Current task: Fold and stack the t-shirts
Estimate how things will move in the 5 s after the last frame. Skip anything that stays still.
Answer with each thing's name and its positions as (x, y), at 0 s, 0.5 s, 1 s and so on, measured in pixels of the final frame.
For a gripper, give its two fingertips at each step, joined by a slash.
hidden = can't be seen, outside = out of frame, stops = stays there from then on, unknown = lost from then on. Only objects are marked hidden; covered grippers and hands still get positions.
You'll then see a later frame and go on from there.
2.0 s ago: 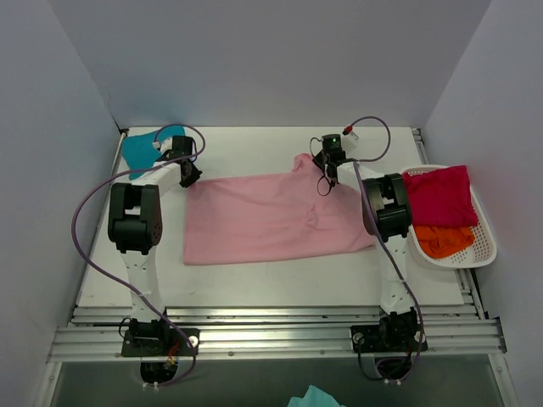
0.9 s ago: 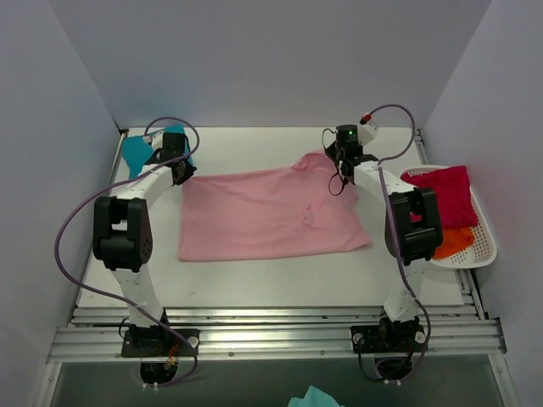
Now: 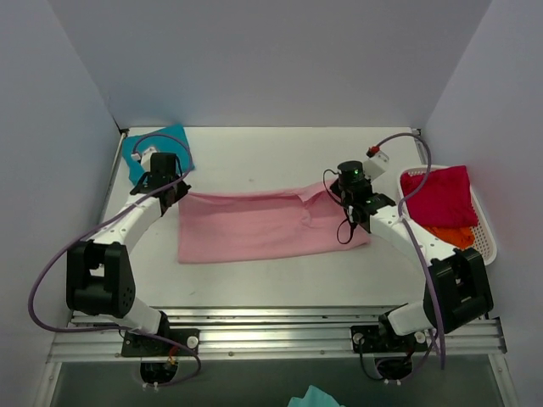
pink t-shirt: (271, 225) (271, 227) (271, 229) (271, 230) (271, 230) (271, 230) (271, 230) (271, 230) (271, 229) (270, 225) (268, 204)
robot's left gripper: (182, 190)/(182, 190) (183, 209)/(183, 209) (176, 235)/(190, 224) (161, 237)/(182, 217) (177, 225)/(199, 207) (184, 221)/(204, 205) (191, 210)/(192, 210) (183, 189)/(185, 188) (180, 190)/(191, 180) stops
robot's right gripper: (338, 180)/(338, 180) (346, 209)/(346, 209) (348, 234)/(348, 234) (343, 228)/(360, 248) (336, 202)/(352, 222) (330, 209)/(345, 227) (334, 210)/(346, 224) (337, 210)/(350, 224) (345, 213)/(358, 229) (341, 231)/(341, 232) (329, 180)/(329, 180)

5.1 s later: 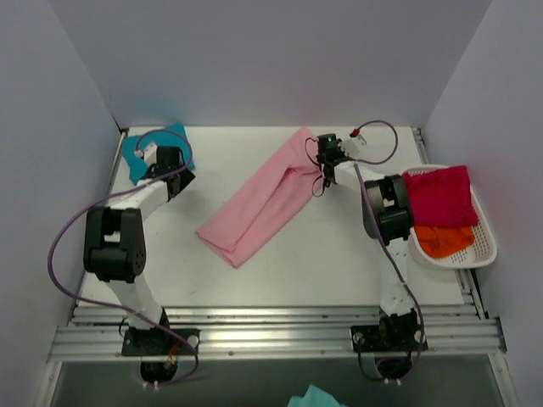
pink t-shirt: (267, 198) (274, 192) (274, 192) (271, 192) (284, 198) (305, 203) (305, 203) (306, 204) (308, 205) (318, 207) (315, 210)
robot's left gripper: (178, 188)/(188, 178) (177, 186)/(187, 175) (179, 192)/(189, 182) (176, 196)/(186, 186) (196, 205)/(208, 196) (236, 228)/(249, 222) (257, 244)/(272, 241) (269, 255)/(283, 256) (286, 257)/(286, 257) (286, 257)/(286, 257) (273, 261)/(273, 261)
robot's right gripper: (325, 157)/(327, 159) (333, 148)/(350, 166) (264, 219)/(286, 233) (244, 244)/(250, 247) (283, 255)/(283, 255) (327, 250)/(343, 266) (322, 251)/(342, 267) (315, 245)/(334, 259) (325, 254)/(326, 255) (331, 258)/(331, 258) (331, 258)/(335, 261)

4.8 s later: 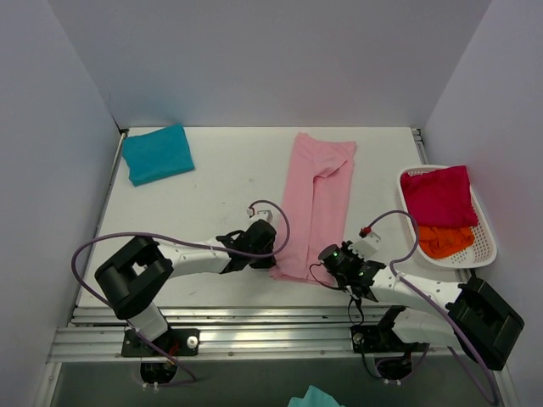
pink t-shirt: (316, 209) (315, 210) (315, 210) (315, 210) (315, 210) (304, 211) (301, 205) (308, 202) stops
robot's left gripper: (274, 262)/(274, 262) (273, 261)/(273, 261) (276, 259)/(276, 259) (275, 259)/(275, 259) (273, 260)/(273, 260) (261, 266)/(261, 266) (261, 251)/(261, 251) (261, 219)/(267, 218) (270, 207)/(281, 205) (286, 228)/(306, 230) (300, 228)/(319, 231)
robot's right gripper: (332, 259)/(332, 259) (326, 257)/(341, 268) (317, 276)/(325, 281) (319, 279)/(332, 287) (321, 284)/(325, 286) (324, 281)/(324, 281) (323, 261)/(323, 261) (335, 240)/(335, 240) (332, 224)/(332, 224) (333, 226)/(333, 226) (337, 229)/(337, 229)

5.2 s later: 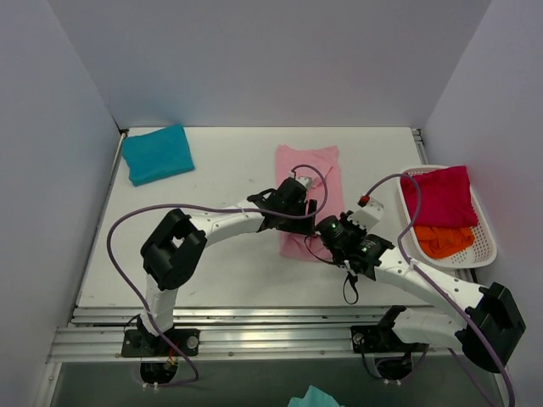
pink t-shirt: (310, 202) (310, 202) (310, 202) (309, 202) (308, 199) (305, 193) (306, 188) (306, 181) stops
robot's left gripper: (295, 228)/(314, 232) (290, 232)/(307, 235) (298, 234)/(299, 234) (292, 229)/(293, 229) (291, 220)/(292, 220) (279, 205)/(280, 205) (286, 197)/(287, 197) (285, 183)/(287, 182) (272, 179)/(292, 175) (237, 188)/(261, 181) (256, 214)/(279, 209)
robot's right gripper: (338, 229)/(338, 229) (338, 228)/(338, 228) (337, 229)/(337, 229) (338, 228)/(338, 228) (331, 217)/(331, 217) (323, 201)/(323, 201) (327, 197)/(327, 197) (330, 190)/(330, 190) (324, 166)/(346, 181) (323, 184)/(347, 200) (319, 206)/(343, 222)

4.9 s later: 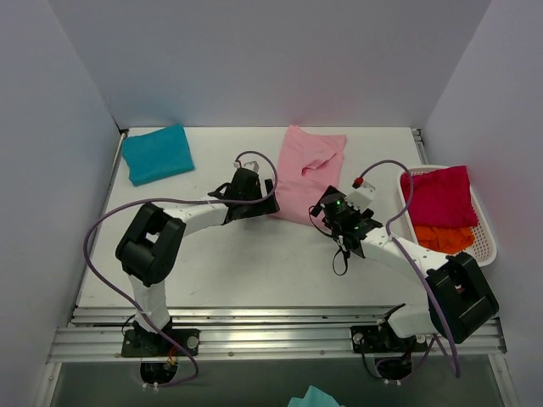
pink t-shirt: (306, 177) (306, 177) (307, 177) (307, 178) (307, 181) (306, 214) (299, 225) (311, 235) stops
robot's left gripper: (255, 211)/(278, 207) (260, 212)/(282, 206) (274, 208)/(282, 205) (273, 207)/(282, 204) (273, 211)/(276, 210) (270, 242)/(270, 242) (256, 243)/(259, 242) (260, 217)/(270, 215) (246, 256)/(269, 254) (253, 291)/(272, 292) (264, 286)/(282, 285)
robot's right gripper: (320, 207)/(343, 222) (317, 209)/(339, 224) (317, 213)/(336, 226) (321, 219)/(329, 225) (320, 225)/(320, 225) (308, 245)/(308, 245) (318, 254)/(318, 254) (321, 237)/(321, 237) (327, 249)/(327, 249) (331, 251)/(331, 251) (332, 252)/(332, 252)

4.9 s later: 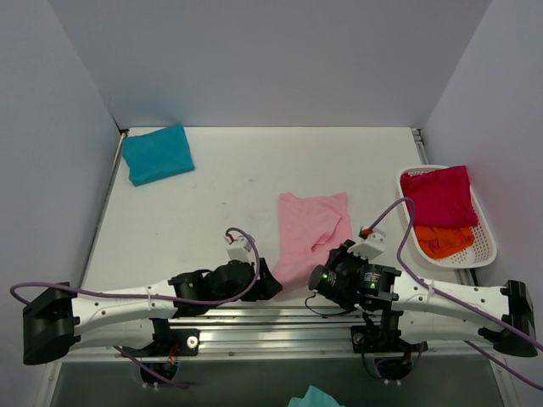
pink t-shirt: (312, 239) (312, 239) (312, 238) (307, 237) (308, 233) (312, 220) (314, 212) (318, 197) (323, 187) stops
robot's left gripper: (263, 286)/(281, 286) (272, 285)/(286, 285) (277, 282)/(278, 282) (271, 261)/(271, 261) (274, 240)/(274, 240) (287, 214)/(287, 214) (289, 200)/(289, 200) (303, 175)/(303, 175) (284, 154)/(301, 149) (269, 133)/(288, 129) (288, 167)/(307, 164)
robot's right gripper: (332, 252)/(332, 252) (332, 252)/(332, 252) (333, 253)/(333, 253) (333, 257)/(333, 257) (330, 246)/(330, 246) (342, 226)/(342, 226) (346, 212)/(346, 212) (354, 198)/(354, 198) (355, 151)/(373, 169) (365, 146)/(384, 167) (372, 160)/(389, 184)

